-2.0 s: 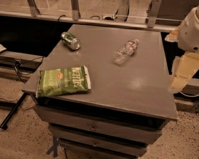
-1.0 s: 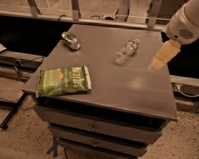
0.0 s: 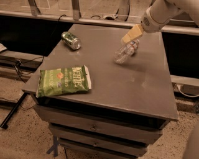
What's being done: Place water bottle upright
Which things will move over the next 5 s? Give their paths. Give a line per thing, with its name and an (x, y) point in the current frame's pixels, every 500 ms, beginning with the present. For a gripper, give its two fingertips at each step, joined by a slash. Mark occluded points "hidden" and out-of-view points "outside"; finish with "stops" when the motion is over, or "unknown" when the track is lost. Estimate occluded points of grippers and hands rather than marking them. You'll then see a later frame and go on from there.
clear plastic water bottle: (126, 52) (126, 52) (126, 52) (126, 52) (126, 52) (127, 50) (131, 43) (138, 36) (144, 31) (152, 35) (152, 41)
robot gripper with yellow fingers: (122, 42)/(150, 29) (117, 39)/(151, 33) (113, 40)/(150, 38) (114, 43)/(150, 42) (116, 46)/(146, 47) (120, 45)/(140, 45) (124, 38)/(139, 37) (130, 30)/(144, 28) (136, 22)/(146, 19) (144, 25)/(151, 20) (144, 33)/(150, 25)

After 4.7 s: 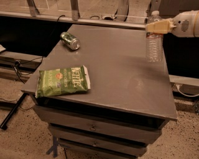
clear plastic water bottle: (155, 38) (150, 43) (147, 46) (144, 47) (144, 49) (144, 50) (144, 49) (141, 45) (141, 36) (146, 36) (151, 40)
robot gripper with yellow fingers: (146, 28)/(152, 22) (142, 35)/(150, 27) (140, 40)/(148, 29) (137, 45)/(146, 30) (137, 48)/(146, 31) (137, 48)/(147, 33) (137, 47)/(146, 31) (135, 42)/(145, 27) (136, 32)/(147, 18) (140, 33)/(151, 18) (145, 36)/(156, 21)

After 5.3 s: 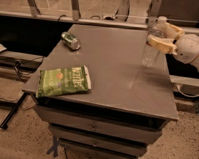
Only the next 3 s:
clear plastic water bottle: (154, 43) (157, 47) (158, 49) (160, 52) stops
robot gripper with yellow fingers: (148, 39)/(160, 24) (151, 42)/(162, 28) (153, 46)/(164, 32) (154, 49)/(166, 34) (155, 59)/(173, 32) (160, 58)/(183, 23) (172, 41)/(197, 3)

